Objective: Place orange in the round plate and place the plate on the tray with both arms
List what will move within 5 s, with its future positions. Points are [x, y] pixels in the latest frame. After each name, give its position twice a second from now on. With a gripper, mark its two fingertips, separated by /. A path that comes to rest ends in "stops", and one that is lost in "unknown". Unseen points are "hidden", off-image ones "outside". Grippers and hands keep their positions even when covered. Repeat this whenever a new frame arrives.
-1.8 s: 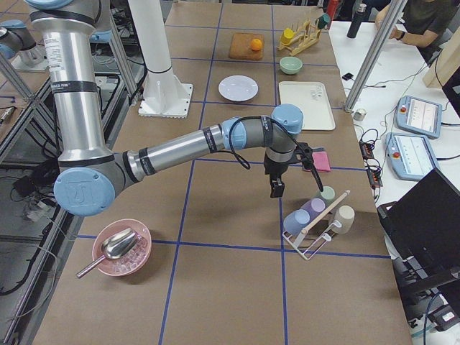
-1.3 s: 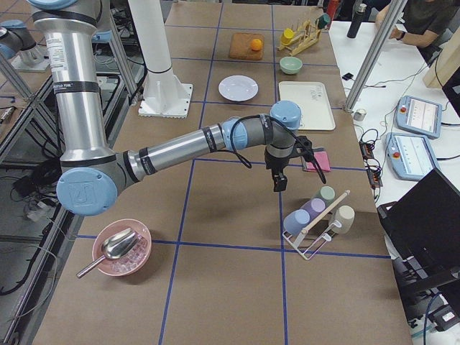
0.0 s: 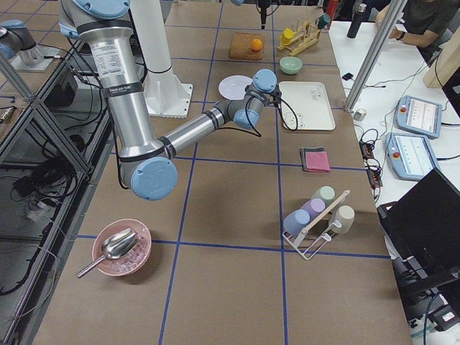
orange: [257, 45] [257, 45] [257, 45] [257, 45] [254, 49] [250, 56] [247, 62] [244, 70] [242, 77] [240, 84] [239, 86]
robot's left gripper: [262, 23]/[262, 30] [262, 34]/[263, 40] [260, 39]/[260, 45] [257, 43]/[257, 49] [257, 44]/[257, 50] [258, 44]/[259, 49] [251, 59]/[253, 65] [241, 70]/[243, 77] [238, 76]/[239, 83] [239, 74]/[240, 82] [246, 65]/[246, 73]
robot's right gripper: [247, 100]/[250, 118] [246, 93]/[247, 111] [244, 92]/[245, 110] [243, 92]/[244, 110] [243, 92]/[245, 109] [243, 87]/[244, 105] [239, 86]/[239, 103] [236, 89]/[237, 104] [236, 89]/[236, 104] [236, 89]/[237, 103] [238, 88]/[239, 100]

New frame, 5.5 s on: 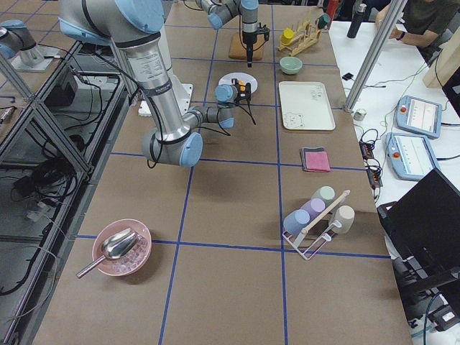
orange: [239, 85] [238, 81] [239, 78] [242, 76] [245, 73] [261, 74] [280, 75] [291, 82] [299, 91] [305, 97] [304, 99]
round white plate: [238, 85] [238, 83] [239, 81] [240, 78] [241, 75] [257, 75] [278, 77] [287, 84] [295, 92] [300, 98] [299, 101]
robot's left gripper: [250, 60]/[250, 68] [251, 59]/[250, 67] [251, 57]/[251, 65] [252, 56]/[251, 64] [254, 53]/[253, 60] [260, 36]/[258, 43] [266, 19]/[263, 25] [268, 13]/[264, 20] stops
robot's right gripper: [239, 87]/[239, 97] [239, 86]/[239, 95] [239, 90]/[239, 92] [239, 89]/[239, 90] [241, 80]/[241, 80] [248, 74]/[248, 75] [271, 80]/[271, 81] [289, 83]/[289, 84] [295, 93]/[295, 94] [291, 96]/[291, 96] [291, 97]/[289, 101]

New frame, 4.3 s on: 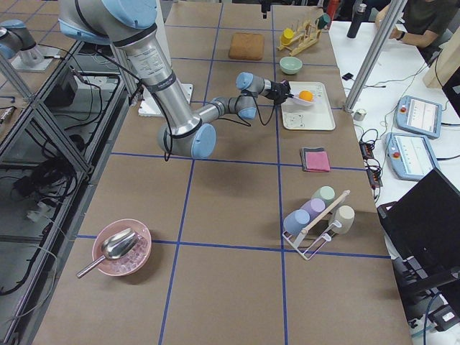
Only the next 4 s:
robot's left gripper: [268, 12]/[264, 19] [268, 11]/[265, 19] [269, 11]/[265, 18] [269, 9]/[265, 17] [266, 9]/[262, 16] [258, 6]/[255, 13] outside/[247, 6] outside/[245, 3] outside/[239, 1]
robot's right gripper: [293, 96]/[293, 96] [290, 98]/[290, 99] [293, 90]/[286, 104] [285, 93]/[282, 107] [287, 97]/[289, 111] [298, 126]/[302, 143] [295, 159]/[300, 179] [273, 184]/[274, 207] [257, 200]/[257, 224]

